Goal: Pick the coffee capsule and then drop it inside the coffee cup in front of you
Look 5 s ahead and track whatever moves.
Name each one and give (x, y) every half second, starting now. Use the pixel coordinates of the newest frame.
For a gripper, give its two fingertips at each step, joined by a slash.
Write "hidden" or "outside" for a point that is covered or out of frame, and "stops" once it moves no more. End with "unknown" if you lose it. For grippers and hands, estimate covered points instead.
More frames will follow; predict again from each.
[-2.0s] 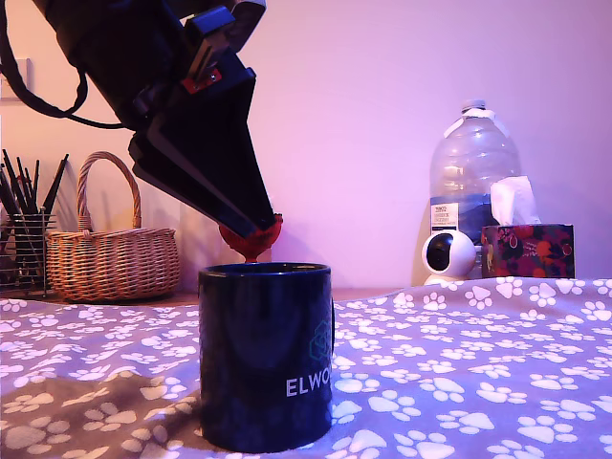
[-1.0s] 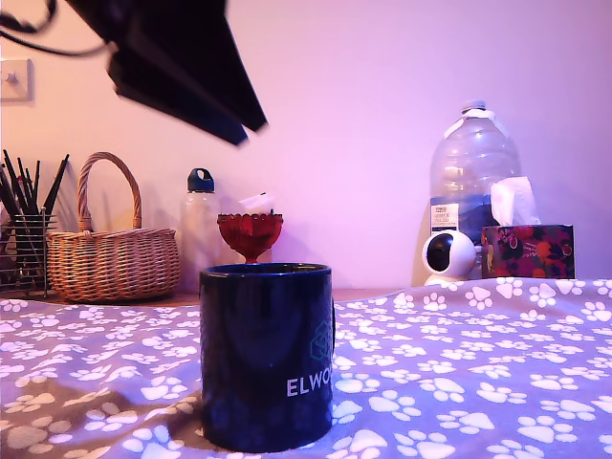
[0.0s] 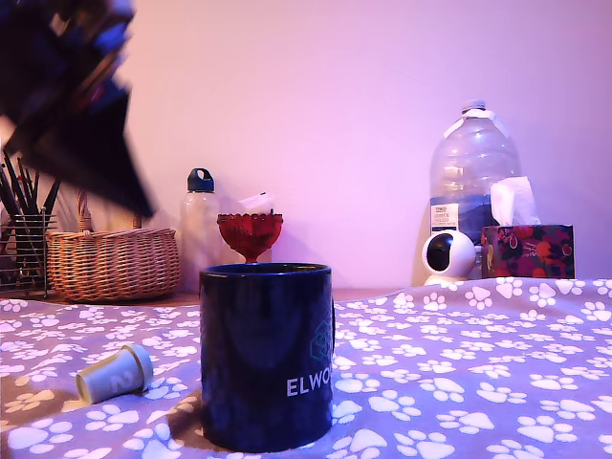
gripper: (149, 217)/(149, 217) (135, 246)/(136, 246) (112, 199)/(112, 199) (77, 205)/(77, 205) (71, 209)/(71, 209) (68, 213)/(68, 213) (57, 217)/(82, 212) (49, 220)/(97, 208) (40, 225)/(89, 217) (72, 238)/(119, 234) (71, 287)/(113, 292)

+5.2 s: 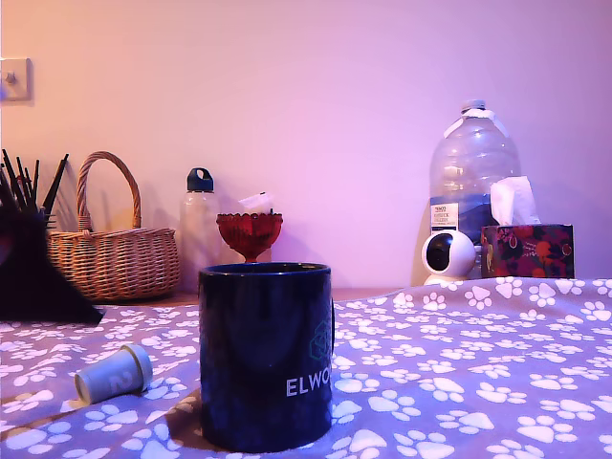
pale coffee capsule: (116, 375) (116, 375) (116, 375) (116, 375) (116, 375) (116, 375) (118, 373) (128, 350) (137, 273) (138, 223) (157, 181)
gripper: (61, 297)/(102, 305) (59, 310)/(96, 318) (70, 333)/(105, 342) (82, 350)/(117, 361) (99, 369)/(134, 382) (105, 375)/(133, 386) (113, 379)/(127, 384) (120, 372)/(134, 376) (135, 288)/(148, 285) (130, 201)/(141, 192) (157, 177)/(168, 164)

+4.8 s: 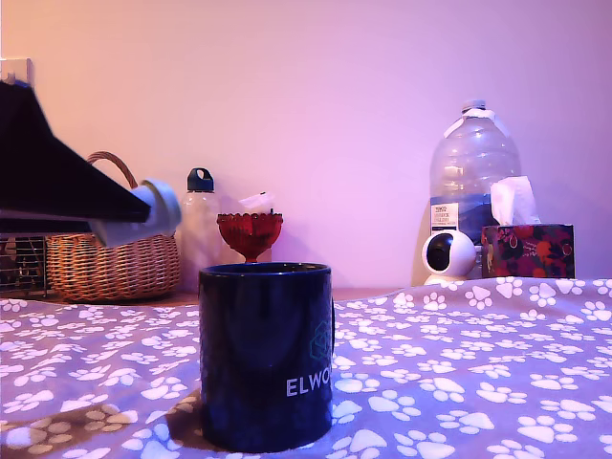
pale coffee capsule: (137, 214) (188, 131) (238, 155) (247, 191) (253, 225) (256, 245) hidden hidden hidden hidden hidden
gripper: (131, 218)/(142, 208) (182, 140)/(193, 124) (230, 163)/(245, 148) (254, 232)/(272, 222) (248, 254)/(266, 245) (249, 253)/(267, 245) (250, 252)/(269, 243) (248, 233)/(294, 208) (245, 190)/(267, 175) (196, 158)/(196, 158) (114, 197)/(115, 197)

